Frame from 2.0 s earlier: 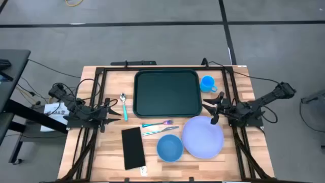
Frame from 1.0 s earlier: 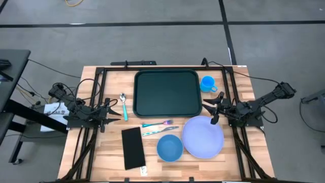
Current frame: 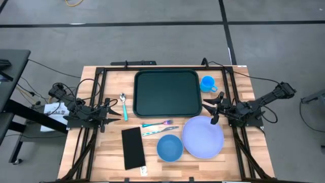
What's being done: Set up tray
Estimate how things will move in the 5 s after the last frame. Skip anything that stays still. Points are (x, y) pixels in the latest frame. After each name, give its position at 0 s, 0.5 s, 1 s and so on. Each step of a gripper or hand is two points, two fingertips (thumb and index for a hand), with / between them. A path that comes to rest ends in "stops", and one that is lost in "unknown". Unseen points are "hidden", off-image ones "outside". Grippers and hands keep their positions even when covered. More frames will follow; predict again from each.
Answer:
robot's left gripper: (121, 116)/(121, 119) (121, 110)/(121, 114) (122, 111)/(121, 114) (121, 110)/(121, 113) (120, 106)/(120, 109) stops
robot's right gripper: (202, 104)/(203, 100) (202, 103)/(203, 100) (203, 102)/(204, 98) (208, 88)/(210, 85) (214, 80)/(217, 77) (215, 88)/(218, 85) (219, 85)/(222, 83) (217, 87)/(219, 85) (215, 89)/(218, 84) stops

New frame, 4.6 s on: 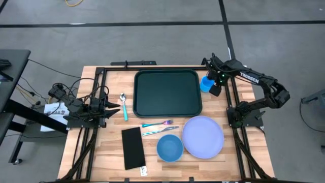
blue mug: (208, 84) (208, 84) (208, 84) (208, 84) (208, 84) (208, 84) (208, 84) (208, 84) (208, 77) (200, 70) (191, 71)
robot's right gripper: (214, 90)/(217, 85) (214, 90)/(216, 85) (213, 90)/(216, 85) (213, 89)/(215, 85) (214, 91)/(217, 87) (214, 92)/(216, 87) (214, 90)/(215, 88) (214, 90)/(215, 89) (215, 84)/(216, 83) (209, 74)/(209, 73) (199, 75)/(199, 74)

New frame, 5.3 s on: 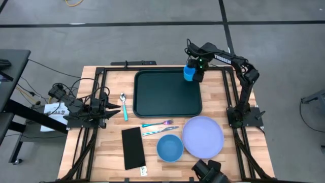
robot's right gripper: (198, 77)/(199, 75) (196, 79)/(197, 77) (196, 78)/(196, 77) (196, 78)/(196, 77) (196, 79)/(196, 77) (198, 77)/(198, 76) (199, 73)/(199, 71) (195, 85)/(196, 83) (205, 105)/(206, 103) (209, 115)/(209, 112) (207, 116)/(208, 114)

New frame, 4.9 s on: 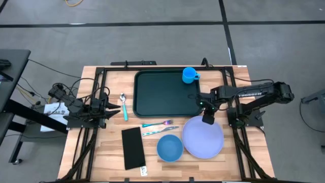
lavender plate: (203, 137) (203, 137) (203, 137) (203, 137) (203, 137) (204, 138) (205, 138) (205, 135) (205, 133) (201, 120) (194, 104)
robot's right gripper: (206, 115)/(207, 113) (207, 119)/(208, 117) (206, 119)/(207, 117) (206, 119)/(207, 117) (208, 119)/(208, 117) (209, 120)/(209, 118) (208, 123)/(208, 122) (208, 122)/(208, 122) (210, 117)/(210, 117) (208, 102)/(208, 102) (201, 85)/(201, 85)

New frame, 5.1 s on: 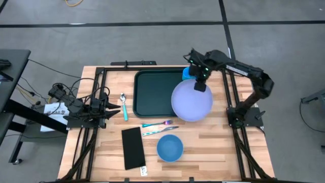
lavender plate: (192, 100) (183, 92) (181, 93) (180, 93) (178, 94) stops
human hand: outside (196, 179)/(213, 178) (189, 179)/(205, 175) (182, 179)/(197, 172) (176, 178)/(190, 170) (177, 178)/(191, 170) (177, 177)/(192, 169) outside outside outside outside
robot's right gripper: (198, 82)/(198, 82) (182, 74)/(182, 74) (175, 76)/(175, 76) (174, 77)/(174, 77) (172, 77)/(172, 77) (172, 77)/(171, 77) (171, 77)/(171, 76) (171, 80)/(171, 79) (172, 107)/(171, 104) (189, 115)/(188, 111) (175, 120)/(174, 116)

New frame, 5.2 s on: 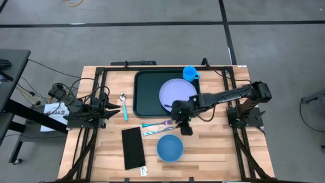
blue bowl: (170, 148) (170, 148) (170, 148) (170, 146) (171, 146) (174, 146) (174, 132) (174, 119) (175, 107) (176, 95) (177, 93)
robot's right gripper: (176, 128)/(176, 124) (172, 138)/(171, 134) (171, 137)/(171, 133) (172, 135)/(171, 131) (171, 134)/(171, 132) (172, 134)/(172, 133) (173, 127)/(173, 127) (173, 108)/(173, 107) (177, 87)/(177, 87) (176, 83)/(176, 83) (179, 85)/(180, 85)

